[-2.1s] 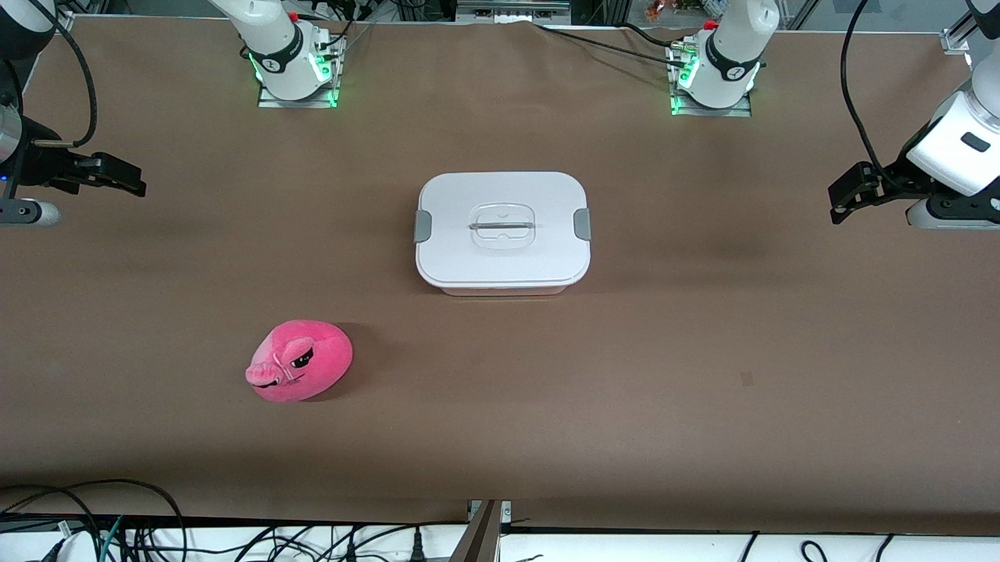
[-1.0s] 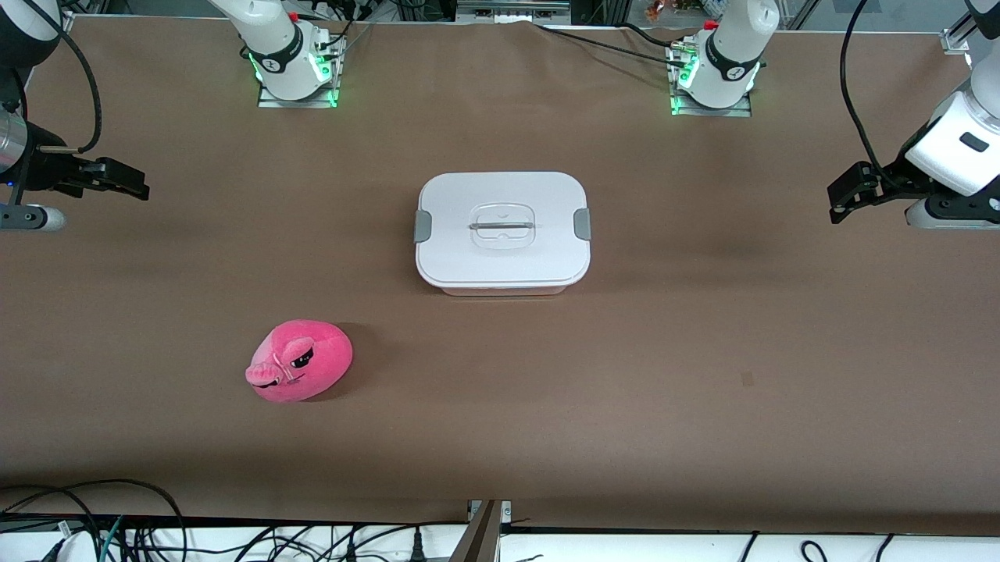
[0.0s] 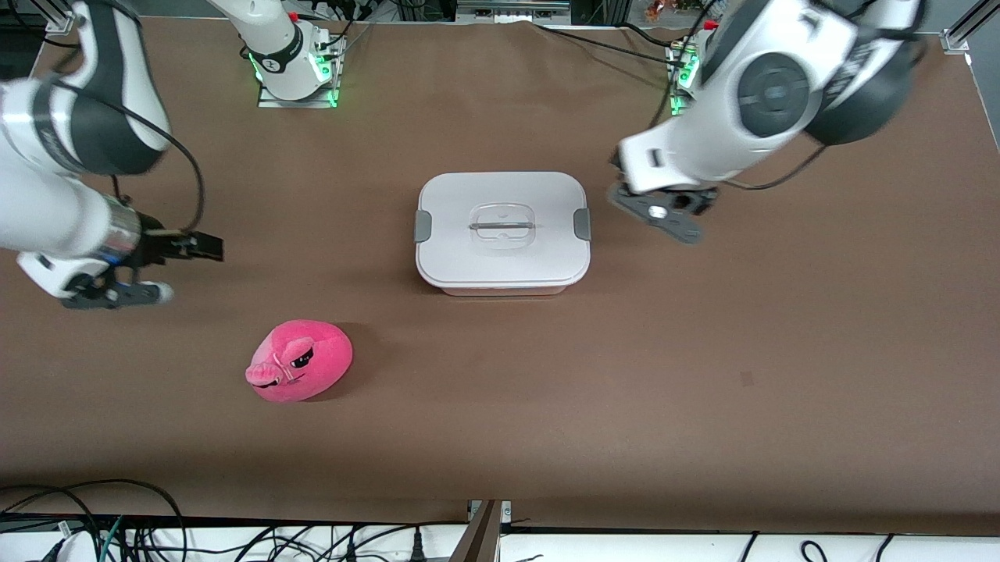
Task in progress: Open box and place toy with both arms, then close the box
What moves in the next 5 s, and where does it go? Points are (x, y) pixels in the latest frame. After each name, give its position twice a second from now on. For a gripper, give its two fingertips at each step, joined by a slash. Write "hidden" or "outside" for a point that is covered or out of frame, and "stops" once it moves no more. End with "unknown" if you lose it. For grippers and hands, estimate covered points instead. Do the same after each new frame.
white lid with gray latches: (503, 228) (503, 228) (503, 228) (503, 228) (504, 229) (505, 229) (562, 229) (637, 229) (727, 244) (736, 245) (736, 245)
pink plush toy: (300, 361) (300, 361) (300, 361) (300, 361) (301, 361) (303, 362) (302, 360) (302, 354) (333, 296) (378, 234) (413, 233)
robot's left gripper: (626, 176)/(673, 204) (555, 178)/(581, 220) (507, 187)/(522, 229) (510, 210)/(523, 251) (508, 215)/(515, 240) (510, 215)/(510, 218) (526, 190)/(527, 193) (643, 213)/(644, 216) (742, 236)/(743, 240) stops
robot's right gripper: (164, 258)/(217, 255) (202, 300)/(251, 290) (220, 328)/(268, 312) (239, 342)/(284, 322) (247, 350)/(290, 328) (263, 358)/(297, 339) (280, 353)/(286, 350) (277, 344)/(280, 342) (311, 284)/(314, 281) (366, 222)/(368, 218) (414, 220)/(416, 217)

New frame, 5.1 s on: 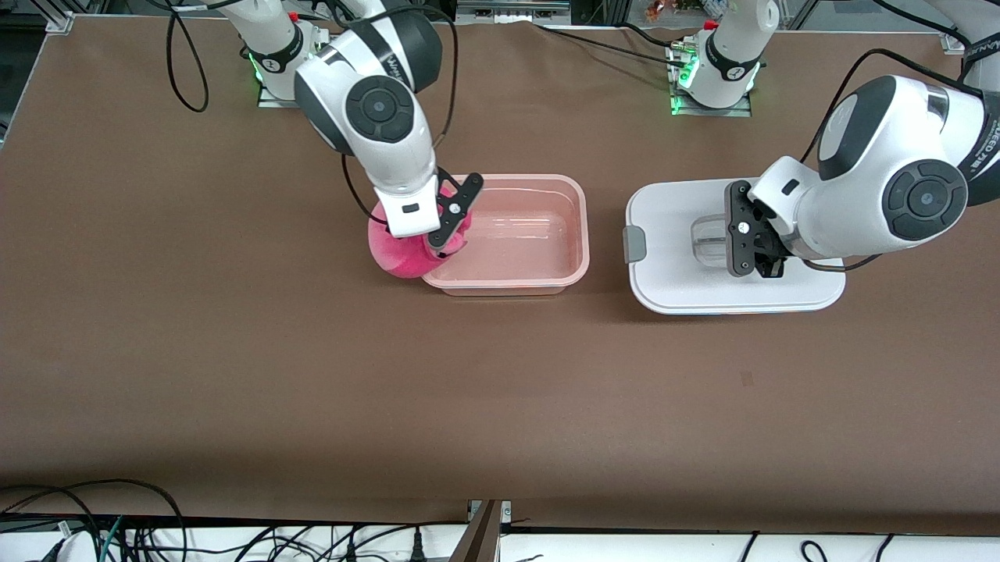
white lid with gray latches: (736, 245) (730, 247) (720, 246) (674, 241) (579, 231) (506, 224) stops
pink plush toy: (417, 233) (450, 229) (488, 238) (489, 245) hidden hidden hidden hidden hidden hidden hidden
robot's left gripper: (744, 238)/(744, 242) (740, 240)/(740, 244) (737, 241)/(737, 245) (676, 227)/(676, 231) (549, 217)/(549, 220) (513, 214)/(513, 217) (510, 224)/(510, 227) (511, 223)/(511, 227) (512, 222)/(512, 226) (522, 202)/(527, 236) (579, 182)/(603, 228)
robot's right gripper: (419, 221)/(421, 218) (434, 214)/(455, 195) (367, 210)/(415, 178) (218, 265)/(278, 249) (124, 273)/(185, 268) (75, 247)/(135, 250) (69, 206)/(130, 210) (70, 196)/(132, 195) (85, 204)/(145, 202) (86, 210)/(146, 209) (86, 213)/(145, 211)

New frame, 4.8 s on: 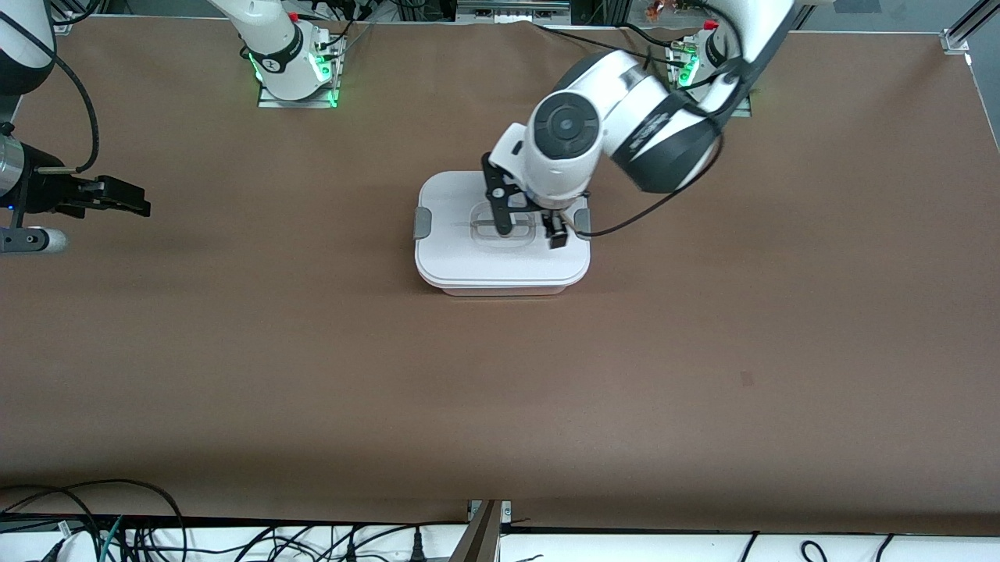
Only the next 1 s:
robot's left gripper: (542, 186)/(553, 234) (633, 175)/(673, 215) (756, 199)/(818, 228)

